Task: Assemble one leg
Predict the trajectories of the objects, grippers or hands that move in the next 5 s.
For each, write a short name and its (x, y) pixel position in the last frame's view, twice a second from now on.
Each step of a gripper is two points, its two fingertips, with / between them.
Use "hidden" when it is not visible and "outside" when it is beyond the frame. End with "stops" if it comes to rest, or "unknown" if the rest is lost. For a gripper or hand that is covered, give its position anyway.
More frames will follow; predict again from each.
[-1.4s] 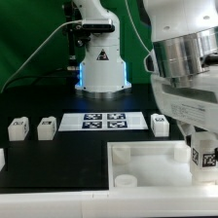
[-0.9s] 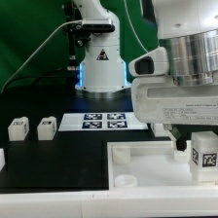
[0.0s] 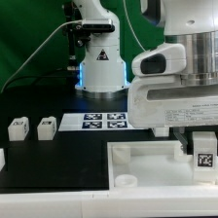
gripper: (194, 153)/(216, 152) (195, 151)/(214, 155) (200, 150)/(206, 158) (203, 147)/outside (194, 147)/outside (184, 153)/outside (194, 151)/(216, 150) (195, 149)/(215, 153) (201, 148)/(207, 156) (202, 146)/(210, 160) (189, 149)/outside

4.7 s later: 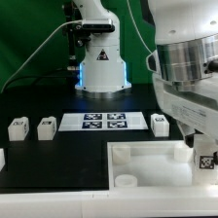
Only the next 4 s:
gripper: (196, 146)/outside (187, 150)/outside (187, 149)/outside (199, 148)/outside (205, 148)/(216, 156) (210, 149)/(210, 157) (210, 145)/(210, 163) outside outside

